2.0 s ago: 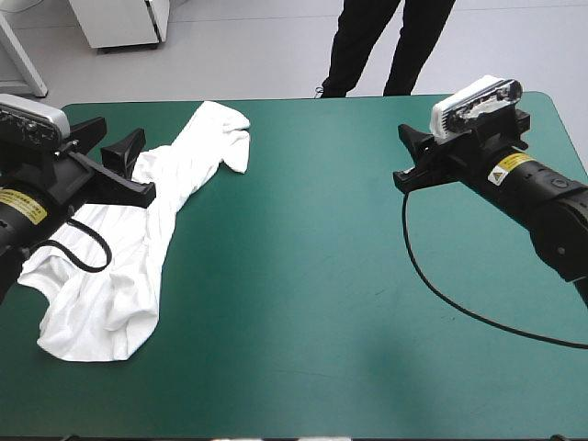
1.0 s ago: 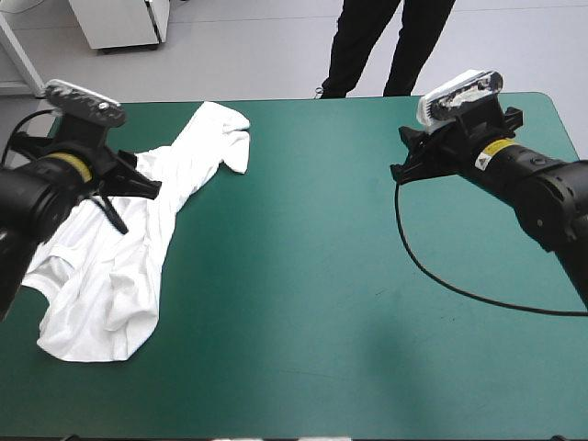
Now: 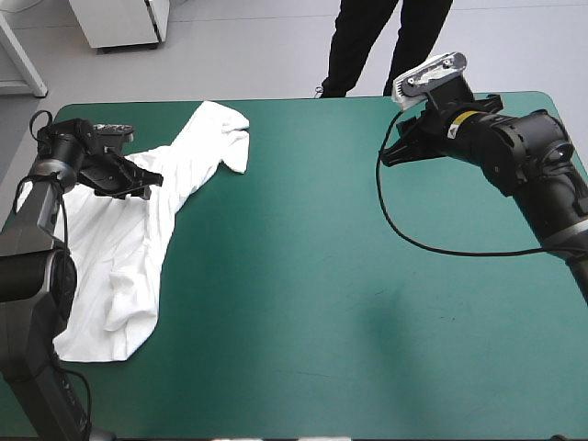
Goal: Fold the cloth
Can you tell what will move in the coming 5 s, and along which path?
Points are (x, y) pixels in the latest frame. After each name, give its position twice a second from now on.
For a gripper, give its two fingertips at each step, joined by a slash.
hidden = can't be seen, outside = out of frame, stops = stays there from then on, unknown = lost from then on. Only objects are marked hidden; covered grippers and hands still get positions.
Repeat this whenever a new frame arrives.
white T-shirt: (120, 231) (123, 231) (181, 247) (250, 267) (290, 279) stops
left gripper: (123, 197)/(147, 197) (156, 204)/(163, 203) (228, 239)/(233, 238) (309, 280)/(313, 280) (323, 288)/(334, 284) (249, 267)/(271, 257) (194, 295)/(213, 293) (177, 308)/(192, 310) (187, 303)/(201, 313) (193, 304)/(199, 309) (196, 307)/(201, 310)
right gripper: (398, 125)/(424, 118) (395, 127)/(420, 120) (413, 147)/(440, 139) (436, 170)/(464, 161) (446, 187)/(474, 177) (439, 197)/(467, 187) (437, 212)/(464, 202) (432, 216)/(460, 206) (434, 213)/(462, 203) (399, 214)/(423, 211) (390, 217)/(411, 215)

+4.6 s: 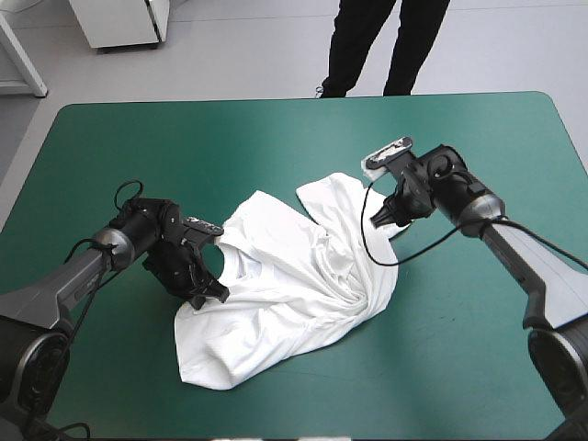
white T-shirt: (289, 281) (289, 281) (289, 281) (289, 281) (285, 282) (284, 274) (303, 260) (306, 275) (304, 275) (303, 268) (303, 268)
left gripper: (194, 305)/(198, 308) (197, 308)/(201, 311) (199, 310)/(204, 313) (200, 311)/(204, 315) (197, 297)/(201, 301) (177, 258)/(181, 263) (115, 208)/(121, 217) (131, 189)/(136, 197) (177, 172)/(181, 177) (208, 176)/(211, 181) (210, 190)/(218, 200)
right gripper: (387, 215)/(410, 214) (391, 218)/(411, 215) (396, 220)/(412, 216) (399, 217)/(405, 216) (390, 215)/(395, 213) (408, 204)/(413, 200) (531, 194)/(537, 184) (513, 192)/(519, 184) (441, 172)/(445, 169) (388, 180)/(392, 178) (390, 181)/(407, 176)

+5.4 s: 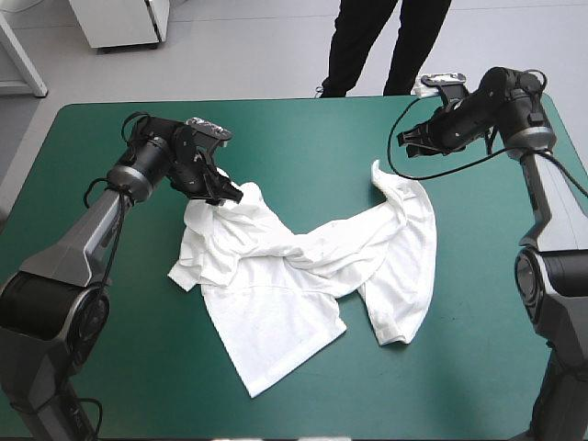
white T-shirt: (303, 268) (302, 266) (302, 266) (302, 266) (303, 266) (304, 267) (306, 268) (306, 269) (301, 268) (294, 267) (286, 285)
left gripper: (210, 185)/(217, 204) (191, 171)/(193, 195) (186, 206)/(193, 225) (181, 243)/(194, 257) (181, 267)/(196, 277) (191, 271)/(201, 277) (200, 274)/(205, 277) (200, 277)/(206, 280) (200, 275)/(205, 279) (199, 272)/(203, 277) (130, 240)/(134, 247)
right gripper: (408, 153)/(424, 152) (425, 207)/(442, 203) (426, 238)/(444, 242) (427, 267)/(446, 282) (425, 291)/(444, 308) (419, 304)/(436, 310) (413, 317)/(428, 312) (421, 313)/(429, 310) (401, 297)/(407, 295) (372, 279)/(378, 277) (449, 234)/(454, 229)

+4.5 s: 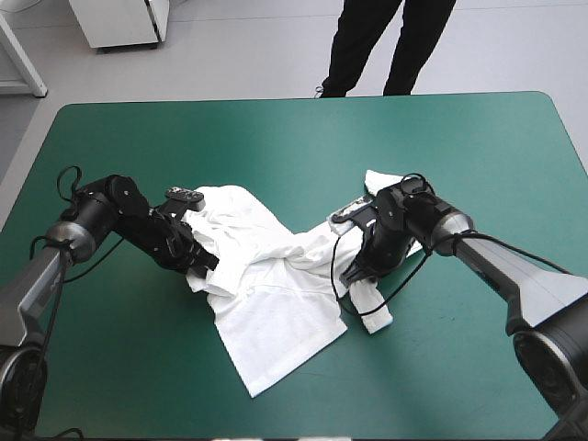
white T-shirt: (294, 267) (286, 286) (277, 304) (291, 313) (304, 298) (304, 291) stops
left gripper: (198, 272)/(203, 277) (125, 237)/(129, 245) (51, 202)/(56, 214) (113, 188)/(117, 197) (183, 174)/(185, 180) (201, 167)/(203, 177) (201, 172)/(202, 188) (198, 181)/(197, 202) (181, 207)/(176, 232) (179, 237)/(182, 258) (181, 267)/(195, 283)
right gripper: (370, 277)/(376, 276) (454, 231)/(460, 225) (539, 184)/(544, 175) (494, 186)/(500, 179) (443, 188)/(449, 185) (424, 184)/(433, 182) (416, 181)/(431, 178) (413, 182)/(432, 184) (426, 202)/(442, 225) (425, 222)/(440, 249) (419, 241)/(436, 269)

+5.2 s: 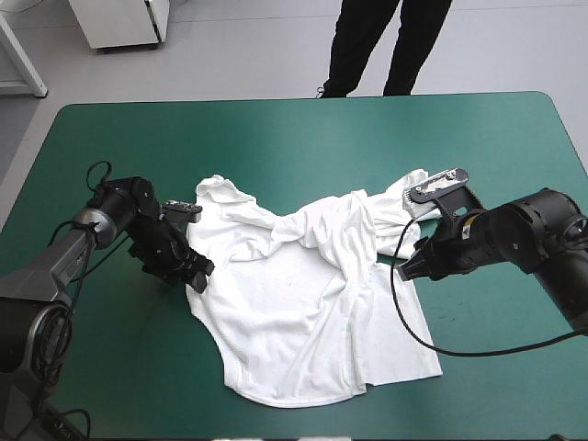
white T-shirt: (305, 292) (306, 292) (307, 292) (308, 292) (309, 292) (308, 291) (303, 283) (275, 236) (290, 274) (317, 262) (314, 260)
left gripper: (182, 278)/(200, 292) (191, 281)/(204, 291) (201, 283)/(208, 289) (206, 287)/(211, 291) (210, 290)/(214, 294) (210, 287)/(215, 291) (198, 270)/(203, 276) (121, 181)/(128, 189) (74, 163)/(82, 175) (142, 106)/(148, 113) (203, 106)/(207, 112)
right gripper: (417, 249)/(435, 277) (420, 287)/(437, 306) (423, 325)/(439, 336) (423, 356)/(441, 357) (424, 370)/(441, 364) (411, 365)/(423, 360) (406, 335)/(412, 332) (469, 189)/(475, 182) (567, 148)/(568, 141) (576, 82)/(580, 76) (464, 94)/(469, 91)

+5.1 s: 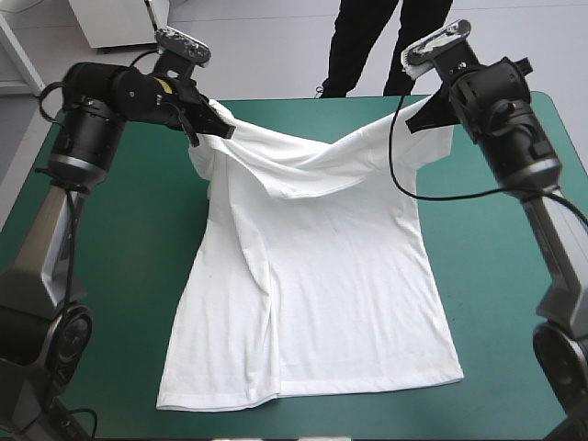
white T-shirt: (311, 261) (310, 271) stops
left gripper: (211, 109)/(215, 115) (228, 119)/(232, 126) (223, 129)/(224, 145) (200, 175)/(195, 200) (168, 291)/(160, 321) (163, 360)/(157, 390) (164, 379)/(164, 403) (165, 385)/(173, 402) (166, 381)/(173, 393) (166, 377)/(172, 383) (167, 359)/(172, 364)
right gripper: (441, 100)/(447, 97) (428, 131)/(433, 129) (420, 141)/(423, 150) (428, 176)/(434, 198) (443, 265)/(456, 296) (442, 304)/(456, 338) (441, 307)/(456, 341) (440, 309)/(457, 343) (444, 331)/(461, 358) (447, 354)/(466, 374) (442, 372)/(458, 375)

